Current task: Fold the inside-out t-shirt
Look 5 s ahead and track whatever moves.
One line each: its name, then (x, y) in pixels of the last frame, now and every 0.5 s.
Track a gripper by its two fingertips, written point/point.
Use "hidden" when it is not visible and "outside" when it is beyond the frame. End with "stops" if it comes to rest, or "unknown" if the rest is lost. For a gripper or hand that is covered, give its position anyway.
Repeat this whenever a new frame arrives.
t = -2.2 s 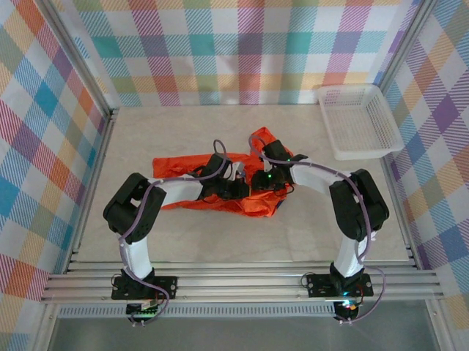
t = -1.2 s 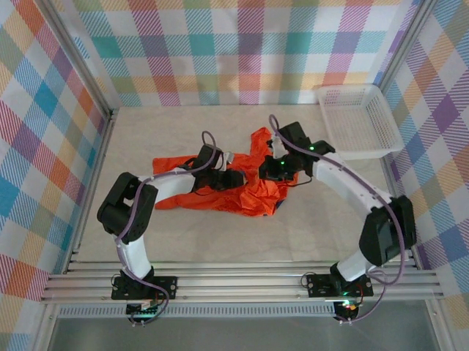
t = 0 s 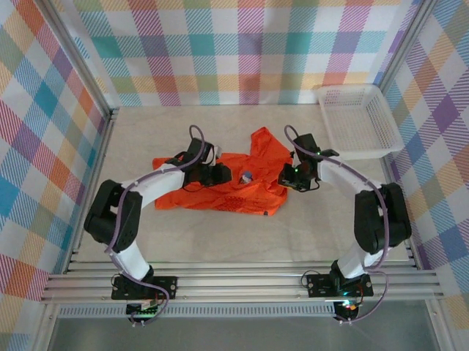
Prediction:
orange t-shirt: (232, 180) (232, 180) (232, 179) (228, 173) (227, 171) (228, 173) stops
robot's left gripper: (226, 179)/(230, 178) (184, 185)/(198, 178) (171, 190)/(183, 182) (159, 183)/(159, 183) (167, 176)/(167, 176) (180, 181)/(180, 181) (182, 184)/(182, 184) stops
robot's right gripper: (281, 183)/(285, 185) (279, 176)/(286, 178) (282, 174)/(282, 174) (314, 132)/(314, 132) (297, 152)/(297, 152) (288, 167)/(292, 169) (271, 180)/(280, 183) (273, 174)/(286, 176) (277, 175)/(288, 177) (280, 177)/(292, 180) (277, 171)/(288, 174)

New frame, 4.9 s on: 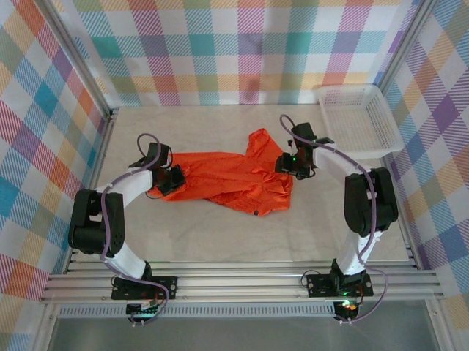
orange t-shirt: (230, 176) (230, 176) (230, 176) (231, 176) (230, 165) (230, 175) (230, 178) (230, 178) (230, 171) (229, 159) (228, 147)
robot's left gripper: (183, 183)/(183, 183) (183, 184)/(183, 184) (183, 184)/(183, 184) (182, 184)/(182, 184) (167, 157)/(167, 157) (167, 171)/(167, 171) (167, 171)/(168, 171) (168, 172)/(168, 172) (158, 168)/(158, 168) (137, 117)/(137, 117) (103, 89)/(103, 89)
robot's right gripper: (278, 170)/(290, 173) (275, 176)/(288, 179) (275, 178)/(283, 180) (281, 173)/(281, 173) (288, 135)/(288, 135) (265, 207)/(271, 208) (272, 197)/(275, 198) (269, 207)/(275, 208) (297, 176)/(297, 176) (323, 115)/(323, 115) (350, 96)/(350, 96)

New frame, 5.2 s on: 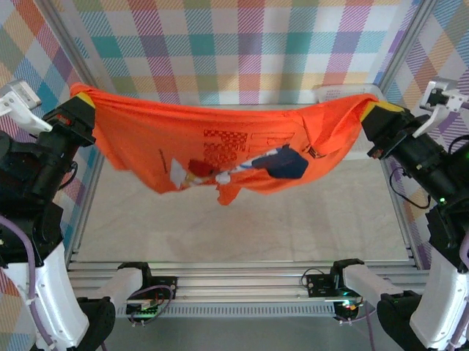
orange t-shirt: (227, 143) (228, 154) (228, 165) (229, 175) (233, 185) (236, 191) (238, 181) (238, 181) (240, 169) (241, 158) (241, 154)
robot's left gripper: (87, 93)/(87, 92) (151, 92)/(151, 92) (150, 77)/(151, 77) (170, 197)/(170, 197) (154, 180)/(164, 172) (175, 183)/(183, 178) (174, 148)/(182, 143) (170, 149)/(177, 144) (181, 160)/(187, 156) (185, 142)/(193, 137) (186, 153)/(196, 153)
robot's right gripper: (364, 99)/(364, 99) (306, 79)/(306, 79) (308, 62)/(309, 62) (290, 201)/(290, 201) (286, 183)/(300, 189) (266, 164)/(275, 169) (285, 139)/(292, 144) (253, 144)/(263, 148) (264, 157)/(274, 163) (266, 132)/(277, 138) (250, 148)/(262, 151)

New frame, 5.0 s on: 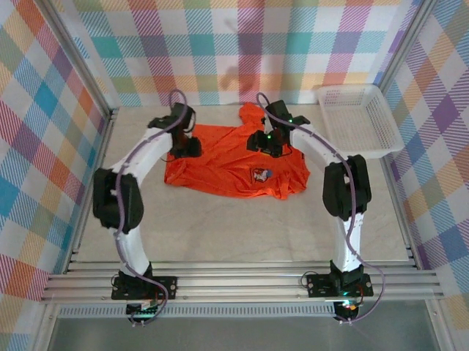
orange t-shirt: (241, 154) (241, 154) (243, 157) (245, 159) (246, 161) (245, 161) (245, 161) (243, 165) (240, 168) (237, 166) (234, 165)
robot's left gripper: (186, 154)/(196, 153) (179, 163)/(190, 165) (178, 165)/(179, 165) (155, 186)/(157, 186) (161, 185)/(171, 183) (205, 161)/(210, 159) (194, 161)/(198, 158) (180, 152)/(183, 149) (171, 152)/(173, 149) (177, 148)/(184, 144) (173, 192)/(182, 188)
robot's right gripper: (250, 148)/(262, 151) (251, 161)/(262, 164) (260, 166)/(267, 169) (273, 166)/(279, 169) (272, 164)/(286, 169) (287, 190)/(299, 195) (289, 191)/(303, 196) (300, 199)/(300, 200) (290, 239)/(296, 244) (276, 190)/(286, 196) (273, 168)/(280, 173)

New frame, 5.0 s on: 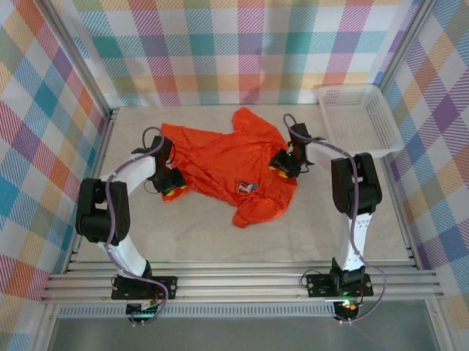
orange t-shirt: (234, 165) (237, 167) (240, 170) (243, 172) (241, 172) (240, 173) stops
robot's left gripper: (173, 191)/(182, 187) (172, 186)/(172, 186) (160, 205)/(167, 203) (169, 181)/(179, 179) (167, 201)/(174, 202) (146, 199)/(147, 199) (145, 176)/(157, 174) (172, 177)/(179, 175) (161, 170)/(161, 170) (156, 166)/(160, 164) (182, 134)/(192, 131)
robot's right gripper: (272, 168)/(280, 173) (291, 171)/(299, 176) (299, 169)/(308, 174) (281, 165)/(292, 169) (266, 194)/(277, 198) (280, 194)/(289, 198) (280, 188)/(291, 193) (269, 186)/(280, 190) (272, 195)/(282, 200) (273, 195)/(283, 200) (269, 172)/(281, 177)

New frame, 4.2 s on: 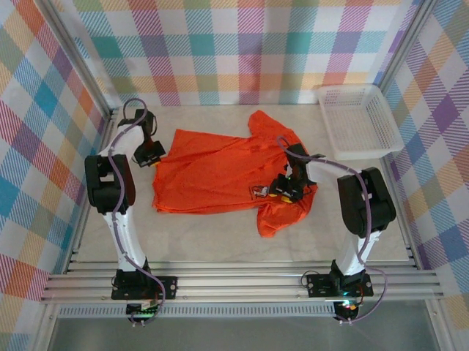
orange t-shirt: (237, 174) (237, 174) (237, 174) (236, 173) (235, 166) stops
robot's left gripper: (156, 164)/(156, 164) (150, 157)/(160, 153) (192, 133)/(201, 130) (175, 134)/(180, 130) (167, 126)/(171, 122) (152, 149)/(156, 146) (160, 219)/(164, 215) (159, 218)/(169, 211) (158, 193)/(166, 187) (159, 195)/(159, 195) (149, 203)/(153, 201)
robot's right gripper: (272, 196)/(282, 200) (272, 196)/(284, 201) (272, 163)/(284, 168) (271, 156)/(283, 161) (266, 138)/(279, 144) (258, 159)/(270, 162) (247, 192)/(256, 193) (243, 189)/(253, 190) (240, 186)/(250, 188) (244, 185)/(253, 187) (249, 182)/(257, 184)

